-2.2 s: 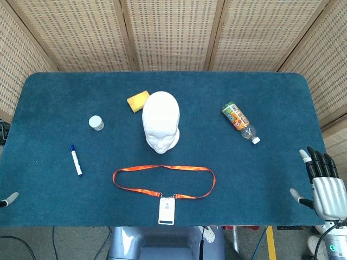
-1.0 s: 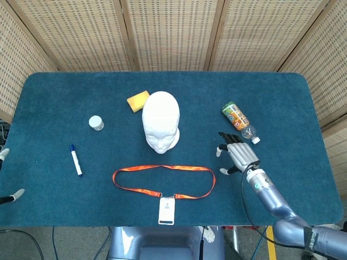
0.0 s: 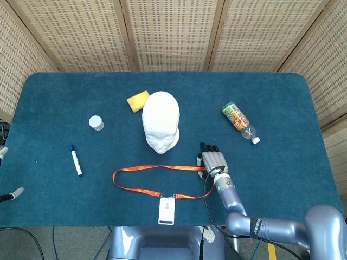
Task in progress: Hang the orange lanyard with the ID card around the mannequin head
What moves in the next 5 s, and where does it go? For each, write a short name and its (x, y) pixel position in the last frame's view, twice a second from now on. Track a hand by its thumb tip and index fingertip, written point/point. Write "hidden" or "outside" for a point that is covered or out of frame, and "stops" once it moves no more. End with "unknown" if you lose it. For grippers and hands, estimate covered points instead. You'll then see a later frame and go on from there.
left robot hand: (23, 188)/(7, 148) (22, 188)/(6, 148) (29, 186)/(16, 148) (65, 174)/(63, 147) (107, 161)/(111, 148) (124, 168)/(128, 157) (130, 170)/(134, 162) (134, 170)/(137, 164) (135, 169)/(137, 164) (135, 168)/(137, 165) (134, 166)/(135, 164)

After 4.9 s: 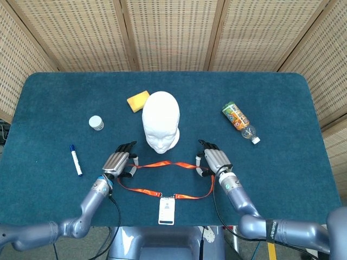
orange lanyard with ID card: (166, 190) (166, 189) (165, 185) (164, 181) (165, 167) (164, 145) (162, 136) (162, 132) (164, 129) stops
left robot hand: (136, 167)/(137, 165) (127, 163)/(129, 161) (125, 157)/(126, 155) (131, 151)/(133, 148) (132, 140)/(133, 138) (123, 125)/(125, 123) (114, 112)/(115, 110) (115, 107)/(117, 105) (123, 103)/(125, 101) (121, 99)/(123, 98) (121, 98)/(118, 86)
right robot hand: (197, 168)/(198, 166) (202, 164)/(203, 161) (200, 159)/(201, 157) (193, 151)/(194, 148) (192, 139)/(194, 137) (194, 123)/(195, 121) (200, 111)/(201, 109) (202, 105)/(204, 103) (202, 97)/(203, 95) (200, 91)/(202, 89) (202, 89)/(205, 79)

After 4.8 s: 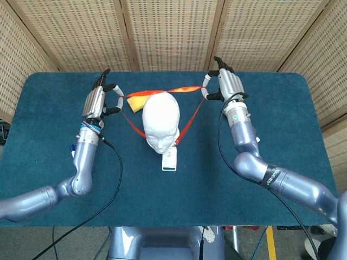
orange lanyard with ID card: (163, 126) (160, 132) (156, 138) stops
left robot hand: (121, 97)/(123, 96) (121, 98)/(111, 72) (121, 105)/(106, 68) (106, 114)/(89, 73) (84, 133)/(77, 97) (74, 150)/(82, 128) (91, 157)/(105, 139) (113, 157)/(128, 140) (131, 164)/(145, 152) (146, 167)/(159, 155) (152, 165)/(166, 153)
right robot hand: (203, 88)/(204, 86) (201, 90)/(206, 69) (205, 90)/(211, 63) (213, 94)/(219, 66) (231, 113)/(235, 85) (253, 140)/(255, 112) (275, 158)/(272, 137) (287, 165)/(282, 149) (287, 166)/(282, 149) (289, 165)/(284, 149) (290, 165)/(285, 148)

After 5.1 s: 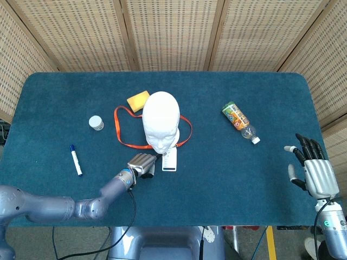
orange lanyard with ID card: (155, 139) (156, 142) (157, 143) (157, 144) (156, 146) (154, 151) (154, 157) (154, 161) stops
left robot hand: (153, 164)/(167, 152) (156, 165)/(169, 154) (156, 170)/(168, 160) (159, 172)/(170, 163) (160, 178)/(170, 169) (159, 186)/(170, 178) (159, 194)/(171, 187) (159, 201)/(171, 194) (160, 205)/(172, 200) (155, 185)/(170, 177) (108, 188)/(126, 153)

